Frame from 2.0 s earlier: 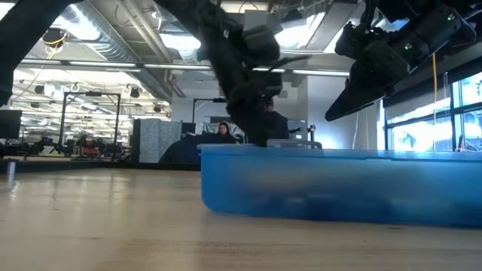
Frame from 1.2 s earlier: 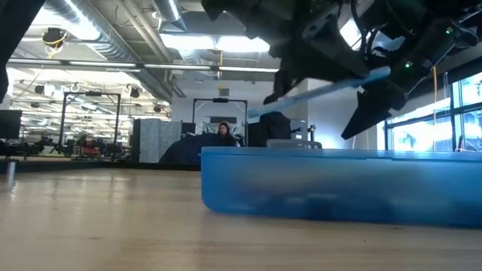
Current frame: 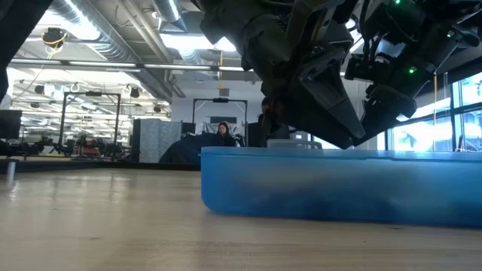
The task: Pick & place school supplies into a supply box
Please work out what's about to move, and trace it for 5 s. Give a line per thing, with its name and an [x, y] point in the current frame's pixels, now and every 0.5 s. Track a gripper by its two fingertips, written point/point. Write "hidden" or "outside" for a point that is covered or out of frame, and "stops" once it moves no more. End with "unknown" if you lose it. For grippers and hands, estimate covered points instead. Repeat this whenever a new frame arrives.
robot's left gripper: [348, 143]/[356, 135] [298, 94]/[304, 86] [272, 127]/[275, 122] [271, 123]/[272, 117] [271, 122]/[271, 118] [269, 124]/[270, 119] [265, 128]/[266, 124] [258, 135]/[258, 131] stops
robot's right gripper: [351, 140]/[351, 137] [328, 114]/[333, 116] [328, 127]/[339, 129] [325, 136]/[338, 138] [325, 172]/[339, 173] [334, 181]/[344, 180] [335, 183]/[338, 183] [333, 184]/[334, 184] [322, 184]/[323, 184] [314, 180]/[314, 180] [312, 180]/[314, 179]

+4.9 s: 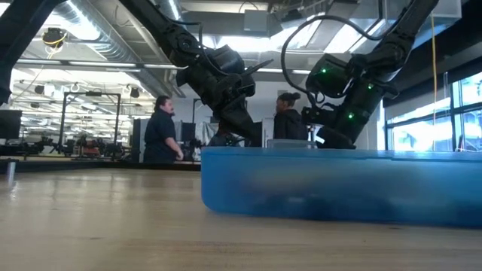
yellow pencil: hidden hidden hidden hidden hidden hidden hidden hidden [314, 122] [335, 143] [335, 147]
robot's left gripper: [255, 138]/[256, 133] [253, 139]/[254, 134] [253, 139]/[254, 134] [253, 139]/[254, 134] [253, 139]/[254, 134] [245, 140]/[246, 135] [242, 134]/[242, 130] [232, 142]/[233, 138] [233, 142]/[236, 138] [243, 142]/[245, 138] [247, 141]/[248, 137]
robot's right gripper: [313, 180]/[314, 179] [315, 184]/[316, 181] [323, 188]/[324, 185] [328, 188]/[328, 187] [327, 186]/[327, 186] [326, 184]/[326, 183] [324, 169]/[324, 169] [318, 139]/[318, 140] [389, 124]/[387, 126] [427, 134]/[423, 137] [418, 137]/[415, 140]

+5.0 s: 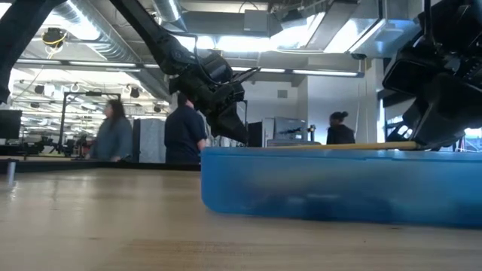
robot's left gripper: [247, 141]/[248, 137] [248, 141]/[249, 137] [253, 146]/[251, 145] [243, 158]/[240, 160] [237, 173]/[233, 176] [232, 179]/[229, 181] [230, 180]/[229, 180] [229, 167]/[229, 167] [251, 156]/[251, 156] [256, 153]/[255, 153] [247, 158]/[246, 159]
robot's right gripper: [418, 137]/[415, 140] [420, 133]/[416, 136] [419, 146]/[415, 149] [421, 130]/[406, 145] [418, 123]/[403, 140] [418, 123]/[402, 140] [418, 124]/[403, 141] stops

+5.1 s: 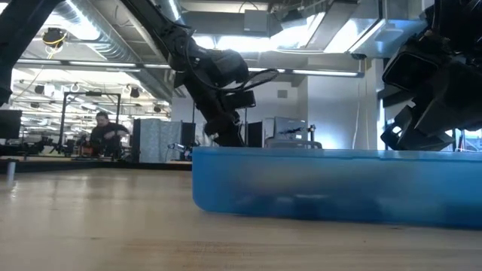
black pen: hidden hidden hidden hidden [279, 127] [319, 83] hidden hidden hidden hidden hidden
robot's left gripper: [246, 157]/[246, 160] [244, 165]/[244, 166] [240, 178]/[240, 178] [239, 176]/[239, 176] [250, 137]/[250, 137] [274, 104]/[274, 102] [285, 96]/[285, 93] [275, 159]/[277, 157] [275, 158]/[278, 154] [275, 161]/[282, 148] [284, 155]/[287, 146]
robot's right gripper: [420, 127]/[403, 142] [408, 130]/[392, 143] [411, 136]/[394, 148] [416, 127]/[397, 141] [460, 67]/[430, 91] outside/[480, 51] outside outside outside outside outside

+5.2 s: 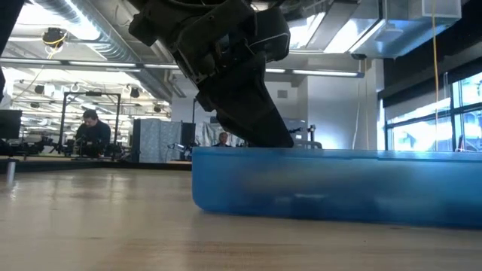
pink pencil with green band: hidden hidden hidden hidden hidden hidden hidden hidden hidden [456, 253] [421, 253]
robot's left gripper: [285, 154]/[289, 147] [283, 155]/[288, 148] [283, 155]/[287, 149] [283, 155]/[287, 149] [283, 155]/[287, 149] [283, 155]/[287, 149] [275, 157]/[275, 153] [302, 115]/[305, 105] [308, 111]/[313, 94] [291, 108]/[290, 96] [297, 198]/[302, 195]

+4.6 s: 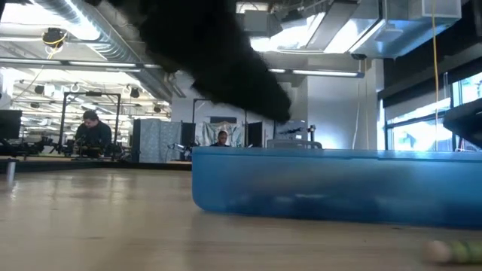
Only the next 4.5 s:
translucent blue supply box: [339, 186] [337, 187] [317, 189] [313, 189] [329, 184] [332, 183] [330, 183] [328, 182] stops
pink pencil with green band: [456, 253] [413, 253] [408, 250] [399, 246] [393, 242] [382, 234] [378, 229] [377, 227] stops
robot's left gripper: [290, 115]/[289, 104] [293, 200]/[298, 196] [275, 147]/[272, 135] [250, 59]/outside [202, 200]/[186, 197] [254, 185]/[256, 183] [266, 223]/[270, 232] [263, 211]/[270, 215] [260, 237]/[263, 247] [255, 252]/[253, 264]
robot's right gripper: outside outside outside outside outside outside/[476, 257] [476, 256]/[464, 252] [466, 252]/[455, 249] [455, 251]/[446, 249] [447, 248]/[439, 246]

